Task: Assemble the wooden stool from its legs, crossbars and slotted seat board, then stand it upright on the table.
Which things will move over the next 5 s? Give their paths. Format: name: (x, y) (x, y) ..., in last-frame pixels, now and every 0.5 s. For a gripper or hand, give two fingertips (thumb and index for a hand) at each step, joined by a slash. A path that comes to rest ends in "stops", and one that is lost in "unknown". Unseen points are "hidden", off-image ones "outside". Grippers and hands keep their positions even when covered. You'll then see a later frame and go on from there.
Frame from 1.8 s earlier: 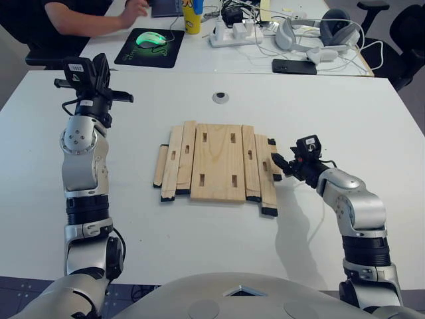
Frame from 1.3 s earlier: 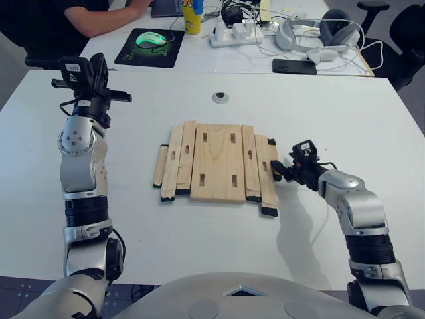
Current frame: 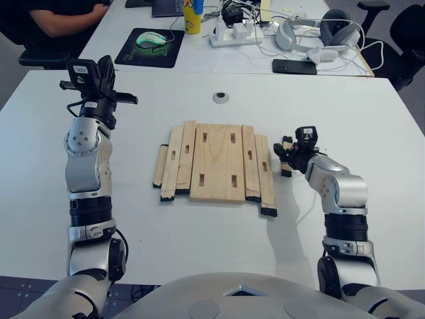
short wooden crossbar: (287, 156) (287, 156) (290, 158) (291, 133) (271, 90) (232, 82) (218, 91) (212, 96) (212, 97) (205, 96) (194, 97)
left gripper: (104, 58)/(109, 56) (104, 58)/(109, 56) (103, 57)/(108, 55) (110, 56)/(117, 55) (142, 53)/(151, 53) (179, 57)/(190, 56) (195, 65)/(209, 68) (202, 72)/(212, 77) (202, 75)/(210, 81) (194, 72)/(202, 77) (183, 72)/(190, 77)
right gripper: (275, 144)/(295, 142) (282, 144)/(300, 142) (282, 152)/(298, 150) (285, 131)/(297, 128) (265, 91)/(278, 86) (224, 85)/(237, 77) (211, 94)/(223, 86) (205, 100)/(217, 92) (206, 103)/(218, 93) (207, 107)/(222, 95) (211, 113)/(230, 98)
person's hand: (105, 11)/(109, 7) (104, 11)/(108, 7) outside (115, 13)/(119, 15) (146, 10)/(150, 3) stops

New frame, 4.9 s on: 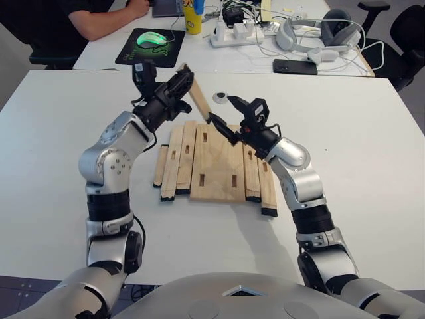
short wooden crossbar: (197, 94) (179, 114) (172, 126) (171, 131) (171, 131) (173, 131) (176, 131) (176, 131) (178, 132) (180, 132) (184, 133)
left gripper: (185, 68)/(193, 73) (170, 93)/(176, 96) (163, 107)/(168, 110) (160, 113)/(165, 117) (159, 112)/(164, 116) (162, 113)/(168, 116) (166, 113)/(171, 115) (166, 112)/(171, 115) (169, 113)/(174, 116) (173, 114)/(178, 116) (179, 116)/(184, 117)
right gripper: (209, 112)/(227, 96) (223, 117)/(242, 105) (220, 123)/(238, 112) (216, 126)/(233, 114) (210, 129)/(228, 115) (209, 129)/(225, 115) (208, 128)/(224, 115) (207, 128)/(224, 115) (207, 128)/(224, 114) (206, 127)/(223, 114) (210, 136)/(226, 123)

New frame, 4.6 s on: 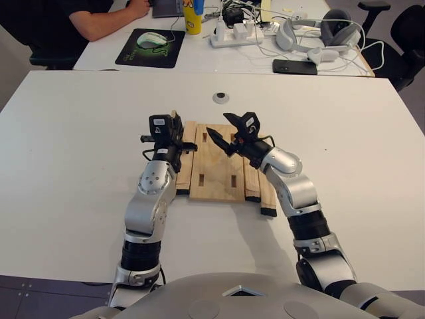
short wooden crossbar: (181, 132) (185, 133) (189, 133) (191, 134) (192, 134) (191, 134) (185, 132) stops
left gripper: (173, 114)/(179, 116) (179, 116)/(185, 117) (186, 117)/(192, 118) (188, 123)/(196, 124) (184, 134)/(197, 138) (181, 126)/(198, 130) (176, 74)/(189, 76) (173, 55)/(181, 56) (178, 66)/(184, 66) (184, 81)/(190, 81) (188, 86)/(194, 86)
right gripper: (206, 127)/(223, 114) (210, 138)/(227, 125) (215, 148)/(231, 136) (217, 155)/(232, 143) (214, 156)/(229, 143) (214, 156)/(228, 142) (212, 149)/(227, 137) (211, 147)/(225, 135) (210, 147)/(225, 135) stops

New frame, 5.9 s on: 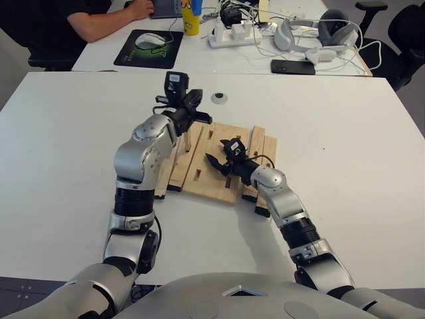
short wooden crossbar: (187, 132) (181, 133) (185, 135) (187, 132) (188, 132) (188, 132) (187, 132) (186, 132) (178, 128) (182, 103) (190, 69)
short wooden crossbar: hidden (155, 165) (155, 165) (154, 164) (155, 164) (156, 163) (155, 163) (155, 163) hidden hidden (140, 155)
slotted wooden leg: (167, 162) (166, 161) (168, 161) (166, 161) (167, 161) (168, 161) (167, 161) (167, 161) (156, 157) stops
slotted wooden leg: (186, 156) (185, 156) (187, 156) (186, 154) (187, 154) (187, 154) (187, 154) (186, 154) (179, 151) (188, 126) (215, 95)
left gripper: (195, 90)/(201, 90) (154, 0)/(161, 0) (193, 90)/(198, 92) (177, 47)/(185, 49) (154, 66)/(168, 73) (161, 108)/(176, 119) (178, 123)/(192, 134) (185, 125)/(199, 134) (181, 121)/(190, 126) (180, 87)/(190, 93) (181, 48)/(194, 52)
right gripper: (205, 154)/(220, 141) (205, 152)/(219, 138) (205, 154)/(219, 140) (202, 154)/(217, 141) (207, 150)/(222, 138) (209, 149)/(225, 136) (209, 149)/(225, 137) (208, 150)/(223, 137) (207, 150)/(222, 137) (206, 151)/(221, 137) (220, 122)/(234, 111)

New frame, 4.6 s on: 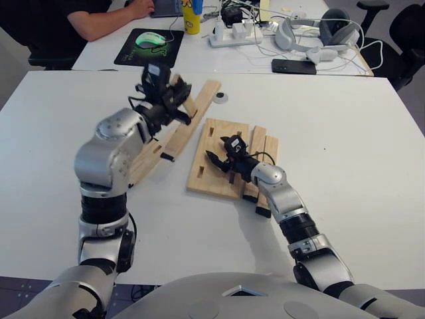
short wooden crossbar: (184, 96) (191, 62) (190, 45) (197, 52) (205, 60) (211, 67) (215, 74) (218, 81) (226, 101) (232, 123) (228, 131)
slotted wooden leg: (191, 120) (220, 89) (234, 69) (241, 78) (248, 86) (253, 94) (255, 101) (257, 108) (267, 118) (275, 130) (269, 136)
left gripper: (181, 78)/(191, 86) (181, 41)/(195, 44) (173, 19)/(188, 21) (180, 26)/(196, 28) (187, 32)/(205, 36) (193, 40)/(212, 43) (199, 47)/(217, 50) (198, 54)/(214, 56) (156, 43)/(173, 44) (122, 34)/(139, 34) (128, 40)/(144, 39)
right gripper: (206, 151)/(220, 138) (224, 114)/(238, 104) (266, 69)/(286, 68) (263, 66)/(282, 63) (260, 62)/(279, 57) (258, 62)/(275, 56) (257, 66)/(270, 62) (258, 72)/(266, 70) (264, 91)/(269, 86) (268, 113)/(269, 103) (260, 124)/(261, 111)

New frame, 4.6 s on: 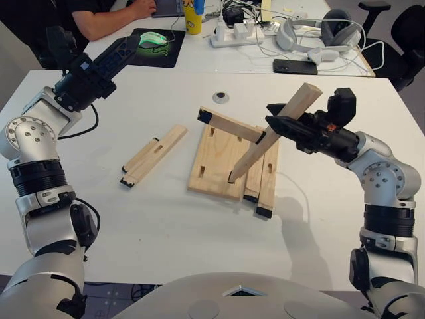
short wooden crossbar: (231, 126) (227, 132) (225, 136) (224, 138) (221, 142) (216, 137) (211, 136) (208, 137) (207, 138) (210, 138) (210, 139)
slotted wooden leg: (273, 134) (268, 136) (266, 138) (265, 139) (263, 141) (256, 145) (250, 138) (248, 138) (246, 138) (250, 141) (248, 143)
slotted wooden seat board: (218, 159) (218, 159) (218, 159) (219, 158) (220, 156) (211, 152) stops
left gripper: (124, 37)/(141, 37) (129, 40)/(145, 40) (133, 43)/(148, 43) (133, 44)/(148, 44) (135, 45)/(149, 46) (133, 55)/(149, 56) (132, 96)/(151, 100) (164, 132)/(180, 146) (190, 153)/(203, 173) (200, 159)/(213, 179) (176, 157)/(193, 174)
right gripper: (266, 118)/(267, 106) (259, 126)/(260, 112) (255, 132)/(256, 117) (253, 135)/(254, 119) (249, 143)/(250, 124) (244, 148)/(248, 130) (236, 142)/(239, 124) (233, 143)/(237, 125) (231, 144)/(235, 126) (235, 148)/(239, 129) (234, 150)/(238, 131)
person's hand: (153, 11)/(156, 5) (153, 11)/(156, 5) (153, 11)/(155, 5) (153, 11)/(155, 5) (153, 11)/(155, 5) (151, 13)/(153, 7) (155, 13)/(157, 7) (153, 14)/(156, 8) (152, 15)/(155, 9) (152, 15)/(155, 9) (152, 20)/(155, 14)

